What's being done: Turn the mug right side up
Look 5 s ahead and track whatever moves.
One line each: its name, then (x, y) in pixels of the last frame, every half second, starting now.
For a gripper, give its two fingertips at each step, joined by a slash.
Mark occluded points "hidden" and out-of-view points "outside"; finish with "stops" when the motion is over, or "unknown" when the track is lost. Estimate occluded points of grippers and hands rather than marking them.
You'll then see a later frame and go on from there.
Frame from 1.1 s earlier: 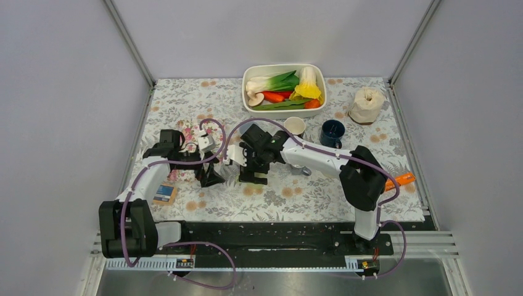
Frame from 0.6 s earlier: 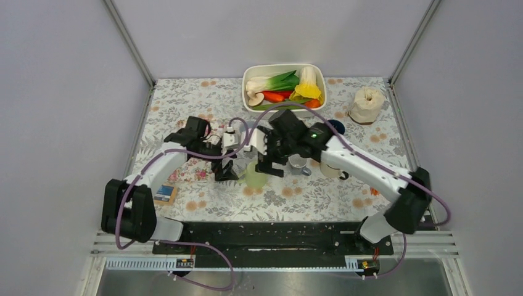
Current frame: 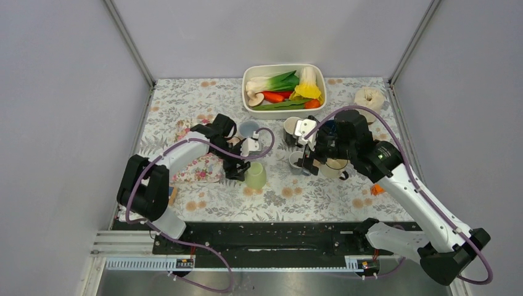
light green mug: (255, 175) (256, 174) (258, 172) (262, 151) (258, 98) (257, 89) (262, 98) (266, 99) (271, 100) (271, 97) (271, 104)
robot's left gripper: (244, 165)/(245, 180) (246, 168)/(247, 176) (248, 171)/(248, 172) (251, 166)/(251, 168) (250, 104)/(251, 106) (257, 109)/(257, 109) (258, 109)/(257, 110) (262, 113)/(262, 114) (268, 114)/(267, 116) (271, 115)/(270, 123) (256, 114)/(258, 129)
robot's right gripper: (295, 163)/(301, 135) (298, 162)/(305, 134) (297, 162)/(305, 134) (296, 160)/(304, 133) (290, 141)/(303, 117) (273, 122)/(280, 112) (277, 120)/(278, 110) (270, 123)/(271, 114) (270, 119)/(270, 115) (272, 116)/(272, 116) (278, 118)/(279, 116)

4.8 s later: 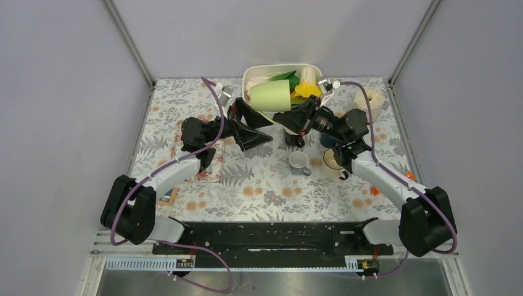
light green mug: (270, 96) (271, 115) (250, 157) (245, 163) stops
robot's left gripper: (273, 121)/(272, 136) (224, 107)/(236, 121) (186, 129)/(205, 139) (183, 133)/(202, 143) (183, 134)/(202, 143) (184, 134)/(202, 144) (184, 134)/(203, 144) (184, 134)/(203, 144) (184, 133)/(202, 144) (181, 133)/(201, 143) (178, 132)/(199, 142)
robot's right gripper: (274, 116)/(274, 114) (279, 129)/(281, 127) (263, 165)/(264, 162) (259, 167)/(260, 165) (262, 172)/(263, 169) (263, 172)/(263, 169) (262, 169)/(263, 167) (257, 174)/(263, 156) (278, 146)/(291, 121) (364, 118)/(393, 109) (379, 133)/(409, 133)

